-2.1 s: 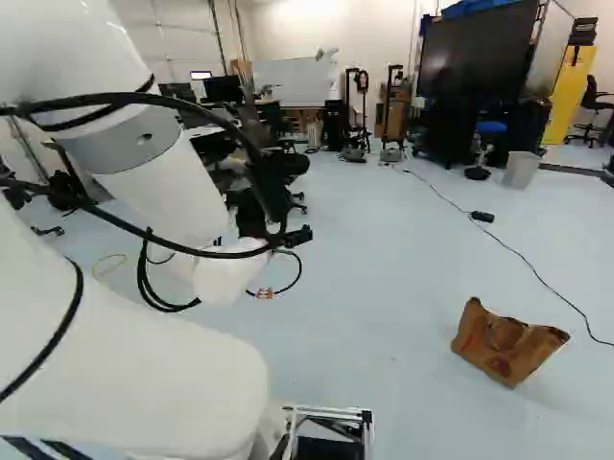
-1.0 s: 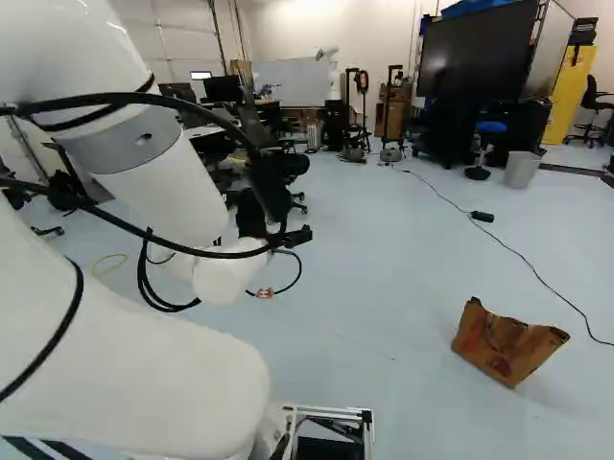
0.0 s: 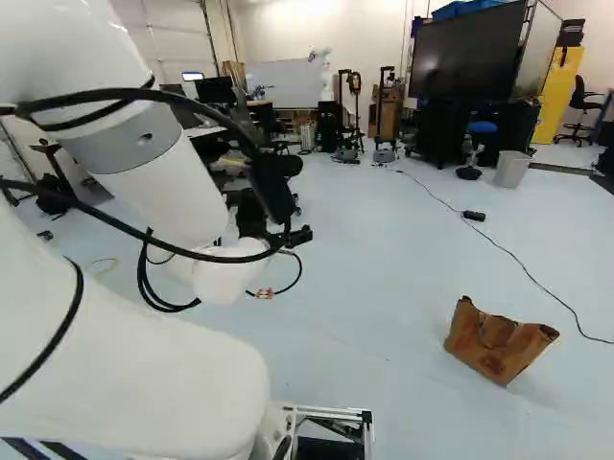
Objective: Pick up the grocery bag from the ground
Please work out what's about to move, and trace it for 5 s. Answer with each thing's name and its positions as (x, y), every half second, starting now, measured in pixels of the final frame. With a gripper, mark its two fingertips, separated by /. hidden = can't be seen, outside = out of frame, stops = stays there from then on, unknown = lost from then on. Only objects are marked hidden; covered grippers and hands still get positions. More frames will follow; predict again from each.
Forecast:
brown paper grocery bag: (497, 342) (490, 359) (464, 358) (429, 351) (393, 345) (359, 342) (345, 343) (332, 344) stops
robot's right gripper: (265, 227)/(308, 228) (265, 227)/(308, 228) (265, 227)/(308, 228) (265, 227)/(308, 228) (265, 227)/(308, 228) (265, 227)/(308, 228) (274, 225)/(316, 229) (296, 226)/(334, 237) (305, 230)/(340, 244) (304, 234)/(336, 248) (299, 246)/(329, 260)

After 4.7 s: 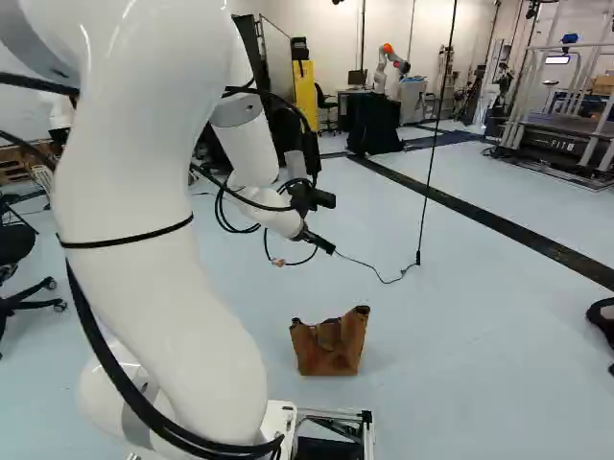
robot's right gripper: (302, 237)/(334, 251) (297, 252)/(327, 266) (293, 265)/(321, 281) (290, 276)/(315, 295) (299, 283)/(320, 305) (307, 289)/(325, 313) (313, 295)/(331, 320) (316, 301)/(333, 326) (318, 307)/(335, 332) (321, 313)/(337, 338) (323, 318)/(338, 344)

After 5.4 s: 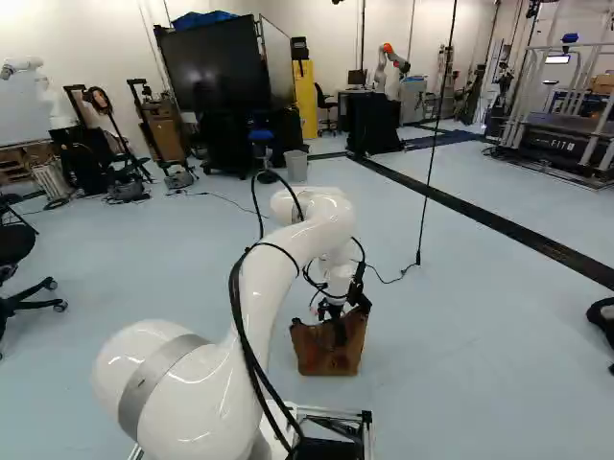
brown paper grocery bag: (329, 344) (330, 345) (332, 346) (326, 345) (320, 345) (315, 345) (309, 347) (304, 350) (300, 354) (303, 357) (309, 356)
robot's right gripper: (323, 322)/(338, 348) (325, 330)/(335, 347) (329, 339)/(330, 340) (327, 339)/(328, 340) (319, 337)/(320, 338) (310, 334)/(311, 335) (303, 332)/(303, 333) (300, 335)/(301, 335) (293, 342)/(293, 343) (293, 346)/(294, 347) (303, 346)/(303, 347)

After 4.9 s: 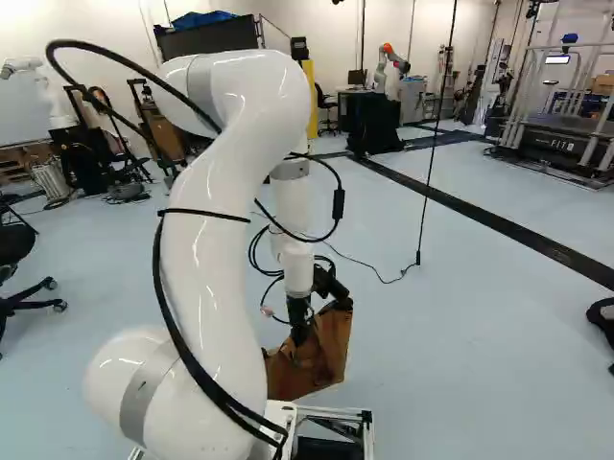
brown paper grocery bag: (308, 356) (314, 356) (315, 361) (315, 362) (316, 357) (319, 341) (321, 317) (321, 291) (316, 266) (306, 250) (302, 245)
robot's right gripper: (301, 346)/(301, 347) (309, 346)/(310, 347) (307, 352)/(308, 354) (306, 354)/(307, 355) (308, 350)/(309, 352) (314, 336)/(315, 338) (319, 310)/(320, 311) (314, 273)/(315, 273) (302, 246)/(303, 246) (291, 230)/(292, 230) (287, 226)/(289, 226)

